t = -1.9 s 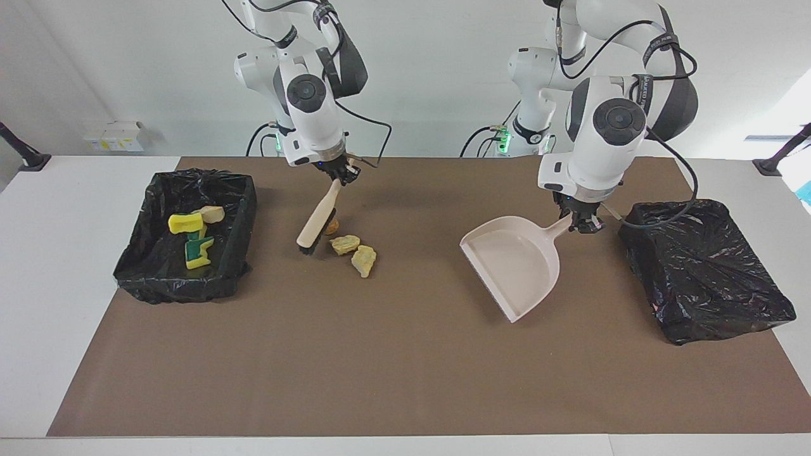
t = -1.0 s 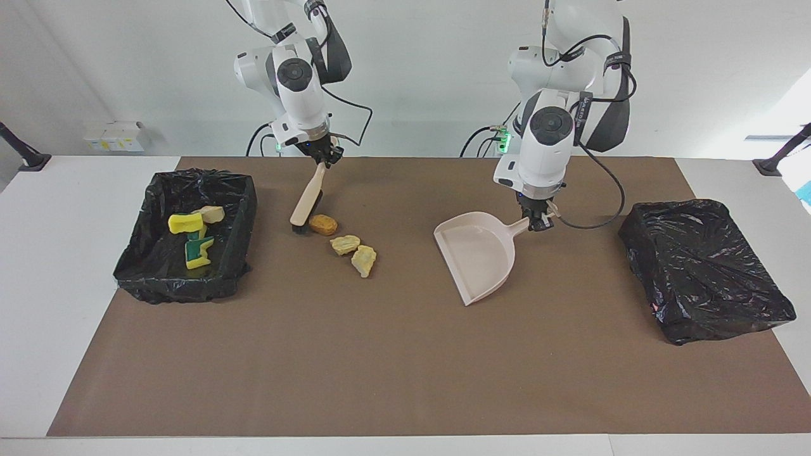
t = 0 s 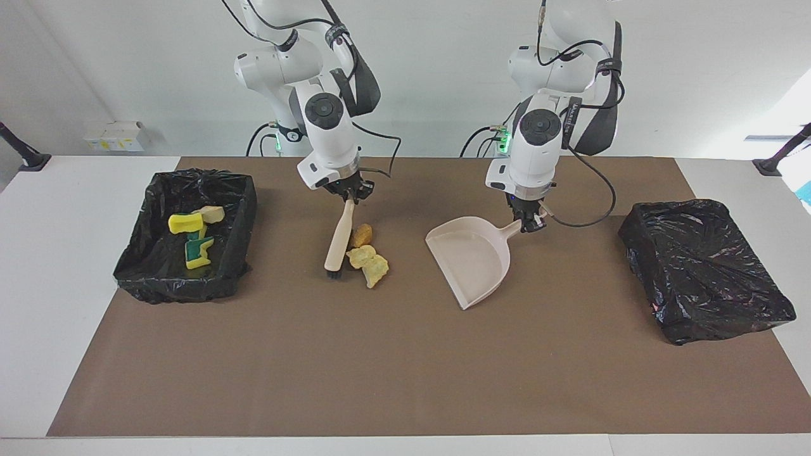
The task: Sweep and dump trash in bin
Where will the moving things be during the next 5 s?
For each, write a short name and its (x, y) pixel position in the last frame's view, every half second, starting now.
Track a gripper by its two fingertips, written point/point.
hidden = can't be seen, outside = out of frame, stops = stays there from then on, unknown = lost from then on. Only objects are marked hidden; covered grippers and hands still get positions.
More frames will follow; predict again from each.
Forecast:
beige hand brush: (340, 238) (322, 237) (334, 228) (336, 235) (353, 244) (379, 248) (414, 242) (425, 236) (378, 254) (400, 266) (434, 251)
golden brown nugget: (361, 236) (360, 236) (360, 236) (360, 236) (374, 241) (397, 246) (432, 244) (459, 236) stops
small croissant piece: (361, 256) (360, 256) (360, 256) (360, 256) (373, 263) (398, 270) (437, 273) (467, 268) (465, 271) (466, 275) (480, 276)
large croissant piece: (375, 270) (375, 270) (375, 270) (375, 270) (384, 279) (397, 290) (408, 297) (411, 296) (411, 296) (428, 292) (459, 282)
robot's right gripper: (348, 200)/(357, 202) (324, 198)/(333, 199) (330, 193)/(340, 192) (336, 200)/(345, 200) (360, 205)/(368, 207) (385, 218)/(393, 220) (403, 210)/(412, 209) (422, 193)/(431, 191) (369, 215)/(379, 214) (380, 237)/(389, 235) (411, 219)/(419, 215)

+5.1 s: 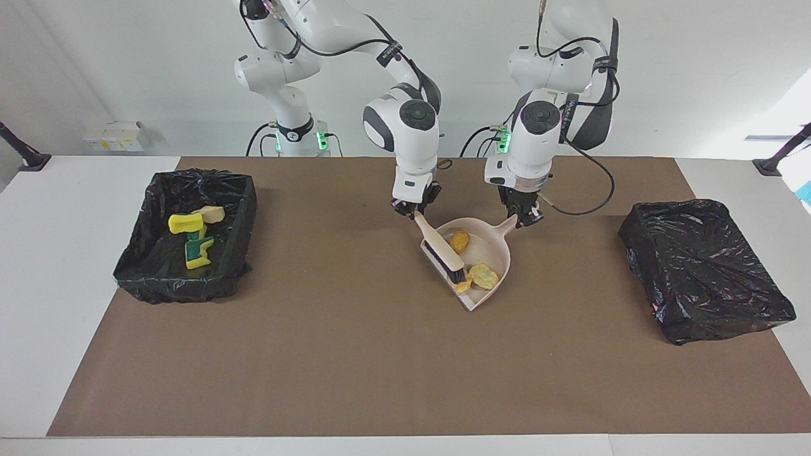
beige hand brush: (440, 248) (428, 217) (401, 217) (413, 198) (431, 191) stops
pale pink dustpan: (469, 258) (469, 271) (475, 288) (532, 300) (610, 305) (676, 300) (732, 277) (767, 240) (768, 214) (750, 198) (729, 194)
golden brown nugget: (457, 242) (454, 257) (456, 276) (505, 291) (570, 299) (629, 292) (688, 269) (732, 235) (736, 207) (717, 185) (702, 180)
small croissant piece: (483, 276) (488, 285) (499, 300) (561, 306) (634, 308) (695, 300) (752, 280) (788, 244) (790, 217) (773, 200) (750, 199)
large croissant piece: (464, 280) (458, 295) (469, 317) (535, 337) (622, 347) (693, 341) (756, 318) (795, 276) (786, 248) (754, 234) (706, 292)
robot's left gripper: (511, 219)/(519, 227) (507, 226)/(516, 233) (503, 239)/(514, 245) (543, 243)/(556, 248) (598, 243)/(613, 246) (650, 231)/(666, 234) (700, 217)/(716, 221) (749, 185)/(765, 188) (762, 161)/(777, 165) (763, 141)/(777, 145) (760, 136)/(773, 141)
robot's right gripper: (412, 218)/(420, 214) (400, 187)/(409, 184) (382, 180)/(391, 179) (402, 165)/(411, 165) (428, 159)/(436, 159) (423, 165)/(439, 165) (390, 165)/(424, 166) (346, 177)/(384, 171) (273, 186)/(315, 178) (208, 184)/(255, 179) (204, 173)/(249, 173)

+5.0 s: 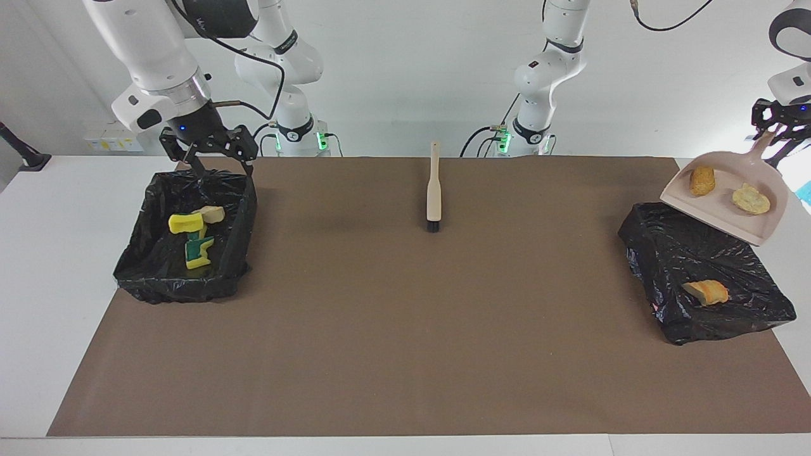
pale pink dustpan: (729, 194) (722, 198) (748, 200) (762, 206) (747, 228) (698, 254) (619, 264) (527, 265) (448, 286) (427, 299) (436, 295)
golden brown nugget: (702, 180) (690, 187) (662, 223) (658, 228) (658, 228) hidden (658, 228) stops
small croissant piece: (750, 199) (708, 230) (669, 258) (668, 258) (668, 258) hidden (668, 258) stops
robot's left gripper: (760, 136)/(773, 142) (768, 141)/(781, 147) (797, 140)/outside outside (790, 167)/(808, 173) (725, 188)/(742, 193) (623, 196)/(638, 200) (534, 201)/(548, 204) (452, 225)/(464, 228) (423, 249)/(434, 250) (426, 241)/(438, 241)

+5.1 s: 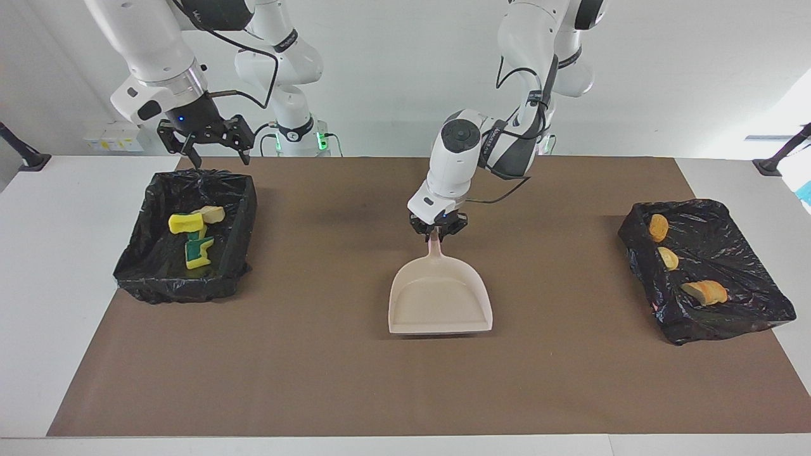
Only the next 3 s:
robot's left gripper: (427, 240)/(438, 240) (420, 239)/(453, 240) (469, 245)/(505, 242) (557, 234)/(594, 230) (599, 211)/(638, 209) (625, 169)/(668, 170) (632, 124)/(680, 127)

